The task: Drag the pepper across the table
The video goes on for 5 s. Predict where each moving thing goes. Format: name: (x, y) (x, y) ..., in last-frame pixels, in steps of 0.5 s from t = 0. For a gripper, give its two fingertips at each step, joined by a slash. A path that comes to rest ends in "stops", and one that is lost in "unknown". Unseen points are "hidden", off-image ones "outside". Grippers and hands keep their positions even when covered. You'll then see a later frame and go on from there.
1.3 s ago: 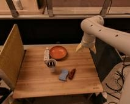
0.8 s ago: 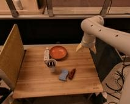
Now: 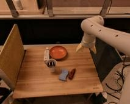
robot's right gripper: (78, 53)/(94, 53) (78, 53)/(94, 53) (78, 57)/(93, 57) (76, 65)/(91, 66) (72, 72)/(86, 71) (70, 72)/(84, 72) (66, 76)/(80, 74) (64, 75)/(77, 74) (65, 74)/(78, 74) (70, 71)/(83, 71) (70, 74)/(83, 74)

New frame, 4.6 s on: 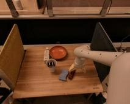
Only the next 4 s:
dark red pepper: (72, 74) (72, 74) (76, 74) (75, 74) (74, 73) (71, 68) (69, 64) (69, 61) (68, 58)
robot's right gripper: (70, 72)/(83, 72) (70, 74)/(83, 75) (72, 76)/(79, 76) (74, 76)/(75, 76) (73, 75)/(74, 75) (69, 72)/(70, 71) (69, 66)/(70, 66) (72, 65)/(72, 65) (68, 61)/(69, 61)

